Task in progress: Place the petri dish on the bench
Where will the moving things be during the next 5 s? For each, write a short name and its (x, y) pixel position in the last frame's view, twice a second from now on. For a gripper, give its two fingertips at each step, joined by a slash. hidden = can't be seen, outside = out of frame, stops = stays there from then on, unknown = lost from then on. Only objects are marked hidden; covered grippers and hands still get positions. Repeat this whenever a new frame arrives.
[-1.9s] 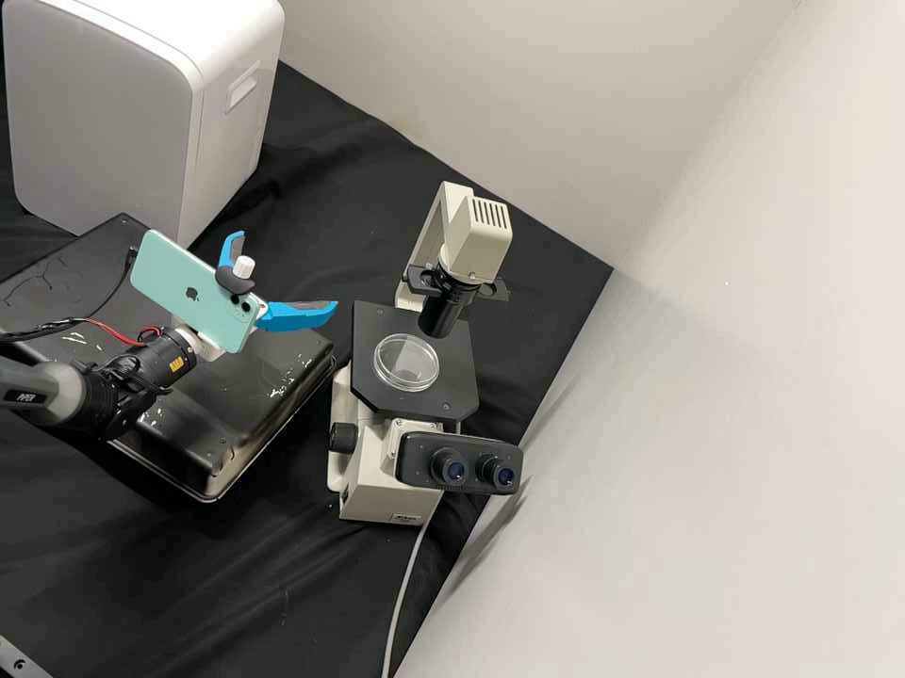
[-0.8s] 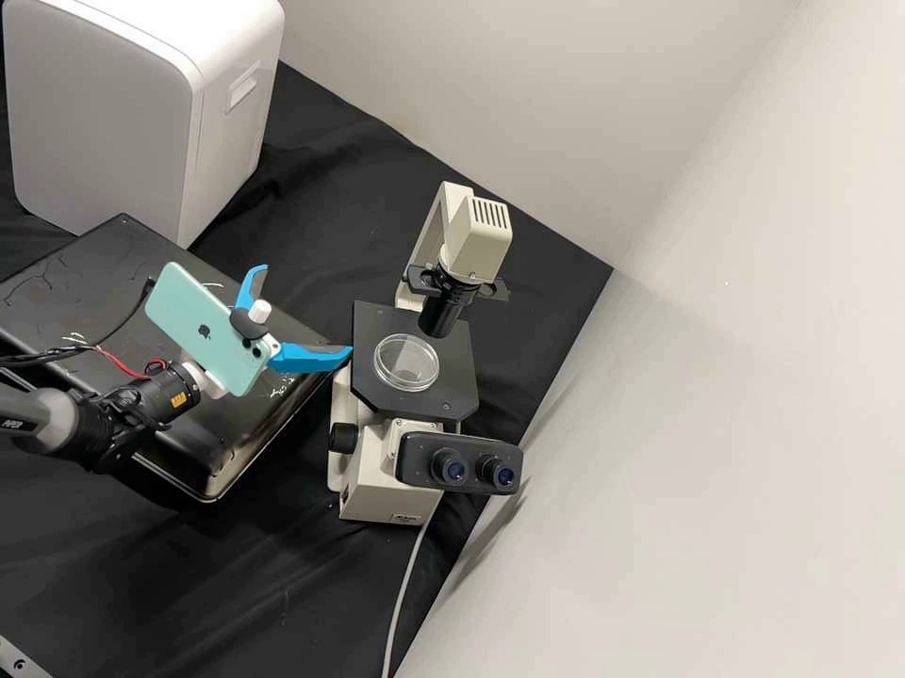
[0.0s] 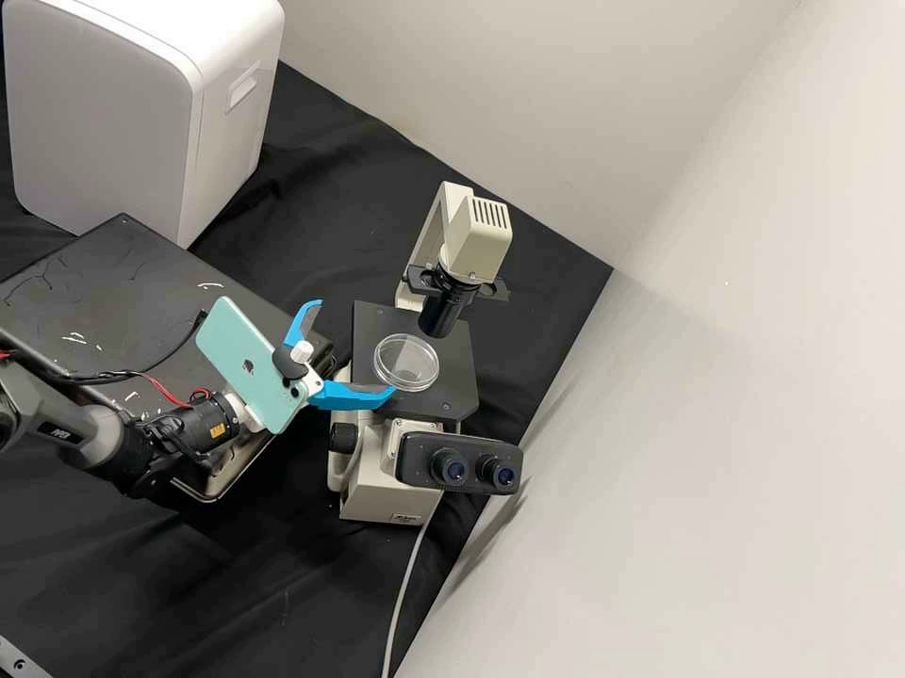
clear petri dish: (406, 363) (406, 363) (406, 363) (406, 363) (406, 363) (406, 363) (405, 361) (403, 356) (398, 353) (387, 350) (385, 350)
blue two-finger gripper: (321, 299)/(396, 388) (347, 303)/(419, 390) (373, 316)/(442, 404) (382, 314)/(450, 402) (390, 313)/(456, 398) (396, 315)/(454, 389) (399, 315)/(449, 376) (401, 313)/(444, 368) (404, 316)/(439, 362) (400, 322)/(426, 358) (398, 321)/(428, 364)

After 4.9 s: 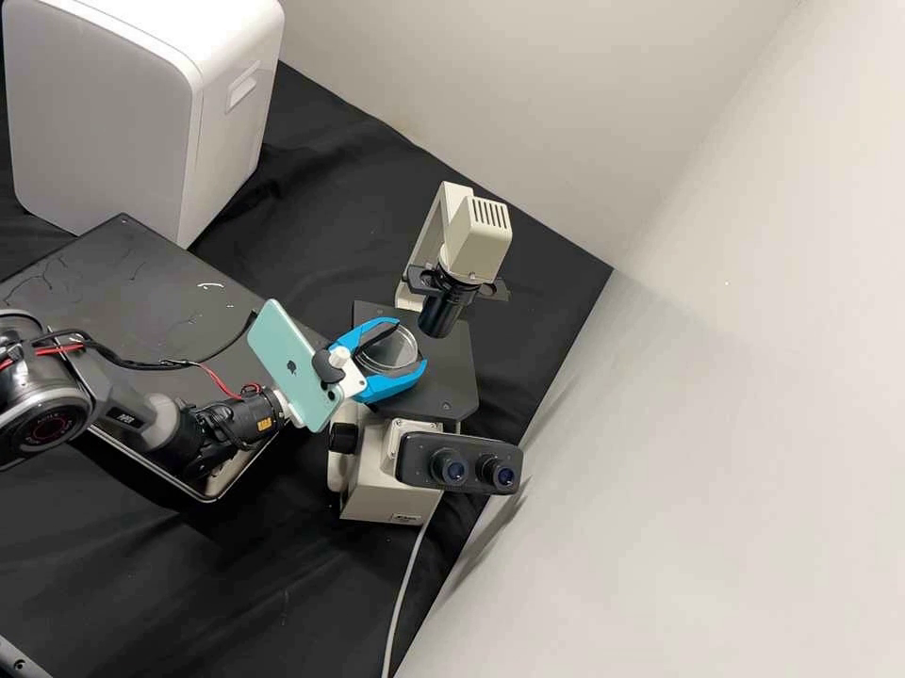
blue two-finger gripper: (400, 322)/(427, 360) (392, 318)/(432, 375) (383, 312)/(437, 393) (377, 311)/(435, 400) (372, 311)/(434, 407) (355, 297)/(422, 391) (336, 281)/(408, 373) (332, 289)/(404, 376) (334, 297)/(405, 383) (342, 295)/(412, 378) (350, 293)/(421, 374)

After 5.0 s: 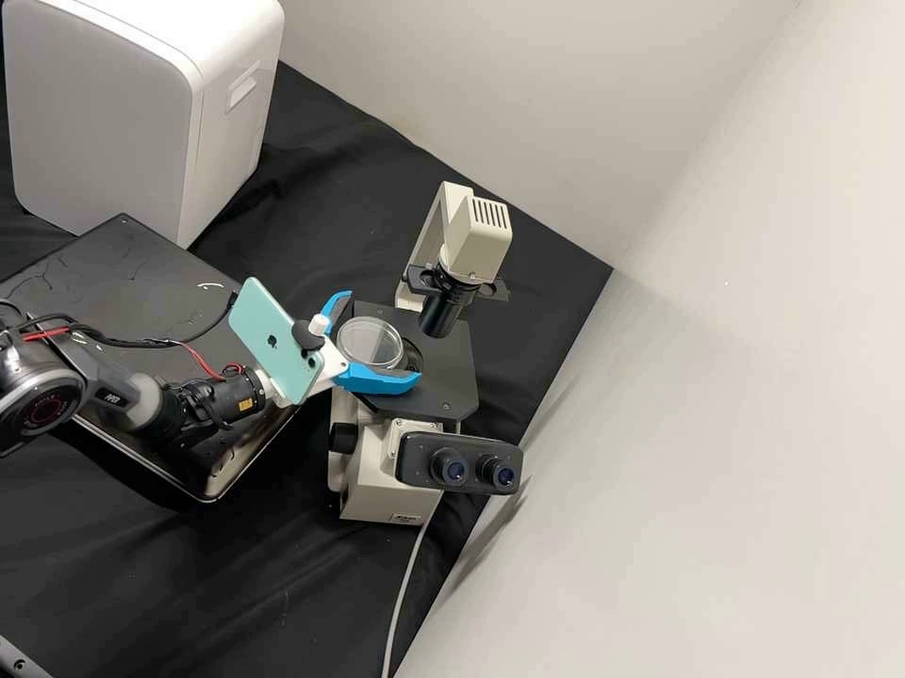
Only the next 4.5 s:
clear petri dish: (369, 345) (371, 345) (376, 347) (377, 347) (364, 347) (308, 322) (257, 283) (245, 294) (238, 311) (233, 323)
blue two-finger gripper: (351, 292)/(421, 374) (360, 297)/(423, 373) (368, 302)/(421, 366) (371, 302)/(421, 363) (359, 302)/(408, 366) (300, 277)/(355, 338) (241, 238)/(308, 294) (229, 250)/(295, 304) (222, 268)/(287, 321) (218, 281)/(281, 333)

